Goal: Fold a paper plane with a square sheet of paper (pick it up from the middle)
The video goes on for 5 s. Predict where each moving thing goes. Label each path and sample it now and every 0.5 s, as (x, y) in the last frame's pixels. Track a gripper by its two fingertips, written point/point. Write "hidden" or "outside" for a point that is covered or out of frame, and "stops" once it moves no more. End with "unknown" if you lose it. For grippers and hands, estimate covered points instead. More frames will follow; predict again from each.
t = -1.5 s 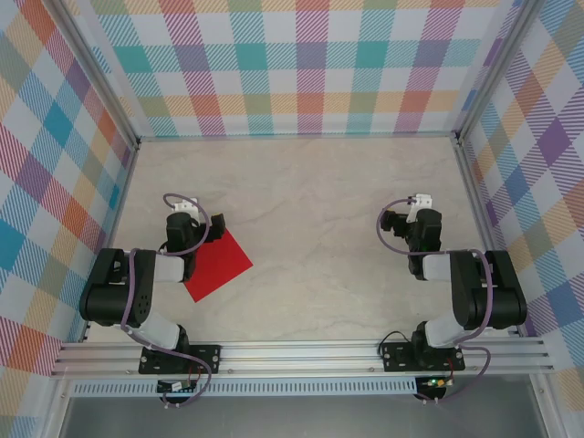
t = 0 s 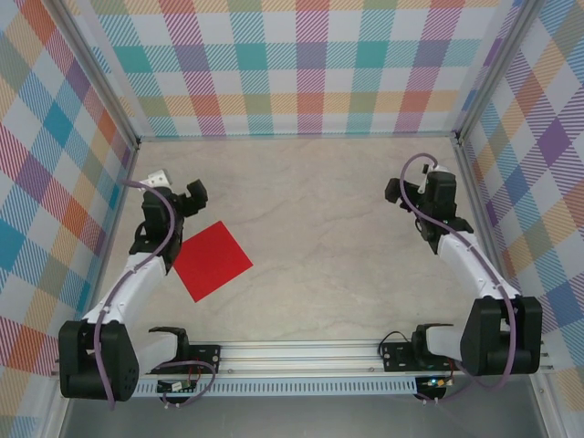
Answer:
red square paper sheet: (209, 260) (209, 260) (209, 260) (224, 259) (248, 255) (277, 244) (283, 245) (302, 256) (310, 261) (310, 261) (306, 258)
robot's left gripper: (164, 196)/(195, 184) (162, 206)/(193, 189) (156, 214)/(185, 194) (146, 218)/(173, 194) (146, 218)/(173, 195) (149, 219)/(175, 196) (152, 220)/(179, 198) (155, 220)/(181, 198) (159, 221)/(185, 199) stops
robot's right gripper: (393, 185)/(423, 194) (296, 212)/(326, 209) (237, 244)/(264, 230) (235, 253)/(260, 234) (287, 243)/(313, 227) (293, 237)/(321, 226) (270, 244)/(298, 234) (289, 255)/(319, 249) (295, 260)/(327, 256) stops

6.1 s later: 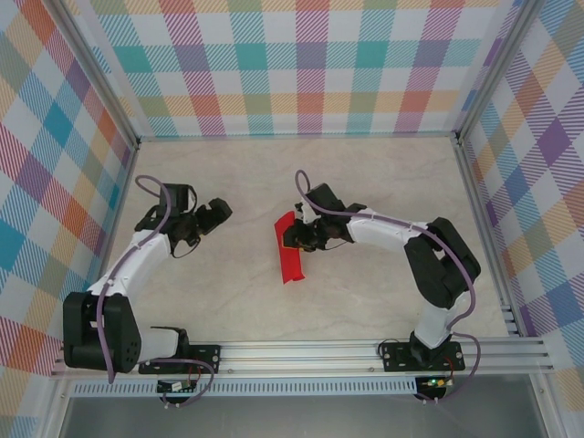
red square paper sheet: (290, 247) (303, 244) (309, 249) (316, 250) stops
robot's left gripper: (206, 229)/(228, 212) (240, 237)/(262, 224) (256, 241)/(275, 230) (266, 242)/(282, 232) (291, 251)/(295, 249) (307, 265)/(307, 265) (308, 267)/(308, 267) (308, 267)/(308, 267) (308, 267)/(308, 267) (308, 267)/(308, 267) (300, 260)/(302, 260)
robot's right gripper: (284, 245)/(289, 246) (297, 241)/(301, 244) (309, 243)/(317, 247) (313, 244)/(328, 249) (314, 244)/(330, 249) (313, 244)/(329, 250) (313, 245)/(329, 250) (311, 243)/(328, 249) (312, 245)/(332, 252) (316, 243)/(330, 248) (319, 248)/(329, 252)

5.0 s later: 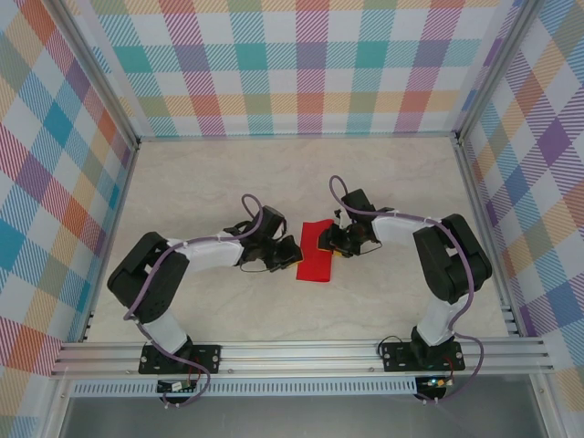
robot's left gripper: (301, 261)/(302, 260) (282, 254)/(289, 251) (285, 252)/(293, 248) (288, 254)/(294, 250) (288, 255)/(293, 252) (290, 254)/(295, 252) (293, 255)/(297, 252) (299, 256)/(299, 256) stops

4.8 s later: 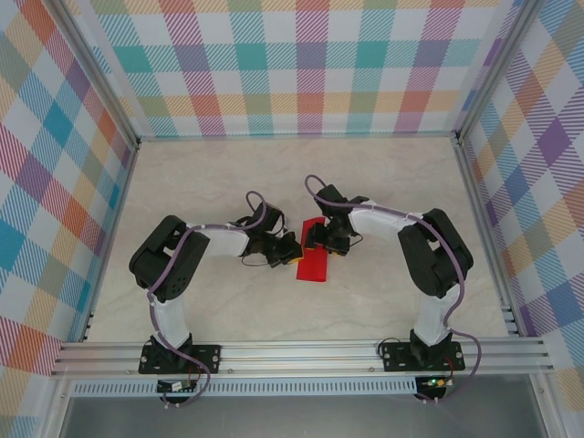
robot's right gripper: (310, 248)/(329, 252) (314, 240)/(321, 242) (312, 253)/(313, 254) (314, 256)/(316, 256) (321, 255)/(322, 256) (323, 256)/(324, 256) (334, 256)/(334, 256) (322, 252)/(322, 252) (321, 246)/(321, 246) (328, 241)/(328, 241) (318, 233)/(318, 233)

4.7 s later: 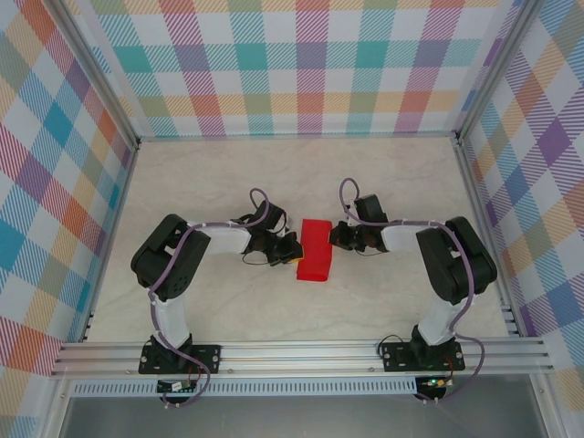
robot's left gripper: (301, 261)/(301, 261) (300, 260)/(300, 260) (300, 260)/(300, 260) (300, 260)/(300, 260) (300, 261)/(300, 261) (300, 261)/(300, 261) (300, 261)/(300, 261) (300, 261)/(300, 261) (300, 258)/(301, 258) (283, 251)/(291, 248) (263, 258)/(275, 254)
robot's right gripper: (329, 240)/(329, 240) (314, 235)/(314, 235) (322, 232)/(322, 232) (338, 218)/(338, 218) (326, 250)/(326, 250) (324, 266)/(324, 266) (322, 274)/(322, 274) (325, 278)/(325, 278) (331, 274)/(331, 274) (325, 276)/(326, 277) (327, 270)/(333, 272)

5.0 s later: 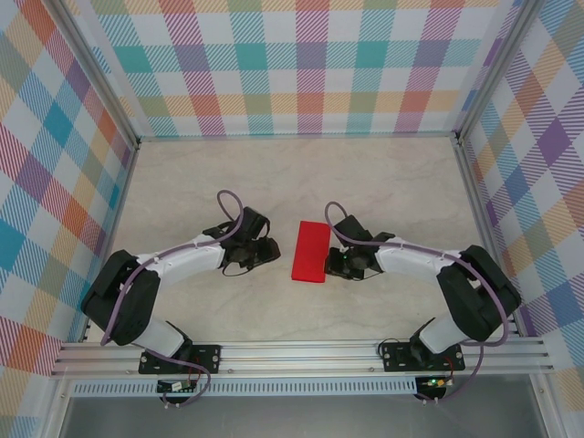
robot's left gripper: (263, 258)/(275, 254) (258, 262)/(270, 257) (282, 259)/(286, 258) (303, 264)/(304, 264) (309, 269)/(310, 269) (309, 272)/(309, 272) (308, 271)/(308, 271) (308, 270)/(308, 270) (308, 270)/(308, 270) (308, 270)/(308, 270) (315, 262)/(315, 262)
robot's right gripper: (327, 270)/(333, 272) (316, 278)/(318, 279) (318, 267)/(320, 267) (315, 260)/(315, 260) (314, 260)/(314, 260) (315, 259)/(315, 259) (321, 252)/(321, 252) (329, 238)/(329, 238) (338, 230)/(338, 230) (324, 244)/(324, 244) (324, 246)/(324, 246)

